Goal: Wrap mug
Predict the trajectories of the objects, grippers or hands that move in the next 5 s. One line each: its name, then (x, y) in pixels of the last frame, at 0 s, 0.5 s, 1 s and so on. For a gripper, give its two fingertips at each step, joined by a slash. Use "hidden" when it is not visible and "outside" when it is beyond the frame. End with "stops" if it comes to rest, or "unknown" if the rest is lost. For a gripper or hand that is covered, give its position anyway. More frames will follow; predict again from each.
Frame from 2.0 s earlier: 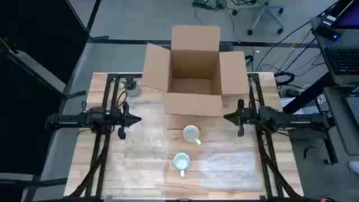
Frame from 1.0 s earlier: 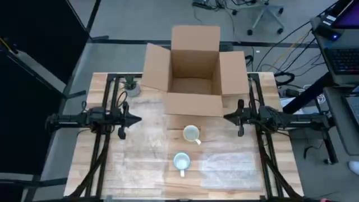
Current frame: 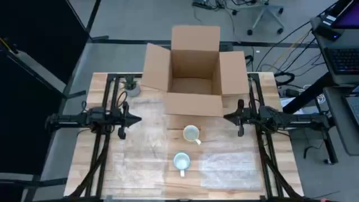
white mug with blue rim: (182, 162) (182, 162) (182, 162) (182, 162) (182, 162) (182, 162) (182, 162) (181, 162) (177, 160) (176, 162) (144, 150)
left gripper: (141, 118)/(141, 120) (141, 118)/(141, 120) (137, 113)/(137, 115) (144, 119)/(143, 121) (166, 141)/(166, 143) (180, 155)/(180, 157) (182, 157)/(180, 160) (180, 151)/(176, 160) (178, 154)/(177, 158) (176, 154)/(174, 158) (146, 145)/(144, 149)

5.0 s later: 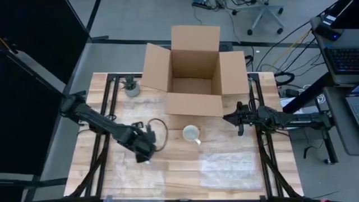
white mug with blue rim: (144, 150) (139, 147) stops
left gripper: (146, 145)/(144, 149) (141, 142)/(139, 145) (139, 140)/(138, 144) (140, 140)/(138, 144) (141, 137)/(137, 146) (141, 136)/(137, 145) (133, 129)/(128, 139) (127, 159)/(119, 166) (126, 187)/(116, 192) (126, 190)/(117, 195) (125, 189)/(123, 191)
right gripper: (223, 117)/(223, 118) (222, 117)/(222, 118) (221, 117)/(221, 119) (221, 117)/(221, 119) (221, 117)/(221, 119) (223, 114)/(223, 118) (225, 105)/(224, 111) (226, 106)/(226, 112) (225, 107)/(225, 113) (223, 109)/(223, 114) (223, 109)/(223, 115)

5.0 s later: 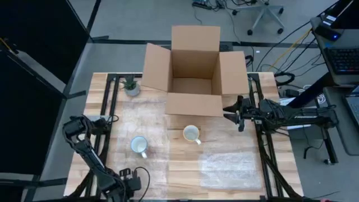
bubble wrap sheet: (141, 146) (141, 146) (141, 144) (142, 140) (142, 137) (142, 137) (142, 137) (142, 137) (142, 137) (141, 135) (141, 132)
left gripper: (125, 189)/(123, 191) (125, 183)/(123, 184) (128, 173)/(126, 174) (132, 160)/(131, 162) (136, 150)/(134, 151) stops
right gripper: (223, 109)/(223, 115) (223, 109)/(223, 115) (222, 111)/(222, 117) (220, 114)/(220, 120) (218, 122)/(217, 128) (208, 142)/(210, 149) (191, 145)/(192, 152) (180, 146)/(181, 153) (177, 145)/(177, 152) (163, 149)/(164, 156) (158, 142)/(159, 149)

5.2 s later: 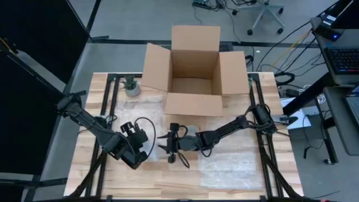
bubble wrap sheet: (141, 131) (141, 131) (141, 134) (142, 139) (143, 144) (144, 146) (143, 145) (143, 141) (143, 136) (143, 133) (143, 131)
left gripper: (138, 148)/(136, 150) (139, 146)/(135, 150) (137, 142)/(130, 150) (131, 155)/(122, 163) (131, 180)/(121, 186) (133, 189)/(124, 195) (132, 189)/(128, 191) (133, 178)/(131, 180) (135, 165)/(133, 166) (138, 155)/(136, 156) (140, 151)/(138, 153)
right gripper: (157, 138)/(158, 145) (156, 135)/(156, 143) (154, 129)/(154, 136) (156, 127)/(155, 134) (157, 131)/(157, 138) (159, 140)/(159, 146) (160, 147)/(160, 154) (161, 146)/(161, 153) (162, 142)/(162, 150) (162, 140)/(162, 148) (161, 147)/(162, 155)

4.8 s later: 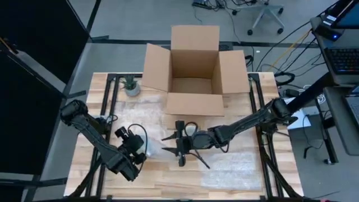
left gripper: (140, 151)/(138, 153) (140, 151)/(138, 153) (140, 151)/(138, 153) (140, 151)/(138, 153) (140, 152)/(138, 153) (140, 152)/(139, 154) (139, 149)/(137, 150) (138, 148)/(136, 150) (139, 143)/(134, 149) (135, 141)/(130, 148) (132, 138)/(126, 147)
right gripper: (161, 140)/(162, 148) (162, 157)/(163, 164) (157, 151)/(158, 159) (151, 141)/(151, 148) (146, 132)/(146, 139) (145, 127)/(145, 134) (147, 123)/(146, 130) stops

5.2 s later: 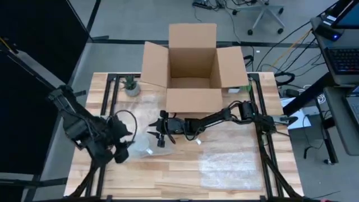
left gripper: (130, 137)/(125, 147) (133, 138)/(127, 148) (135, 139)/(129, 148) (136, 140)/(130, 149) (137, 140)/(131, 149) (139, 139)/(132, 148) (141, 139)/(135, 147) (141, 140)/(137, 146) (141, 141)/(138, 145) stops
right gripper: (148, 125)/(147, 132) (147, 127)/(147, 134) (146, 129)/(146, 136) (145, 133)/(146, 140) (144, 141)/(148, 148) (146, 141)/(149, 148) (147, 142)/(150, 148) (149, 141)/(152, 148) (152, 139)/(155, 147) (152, 139)/(155, 148) (149, 143)/(150, 150)

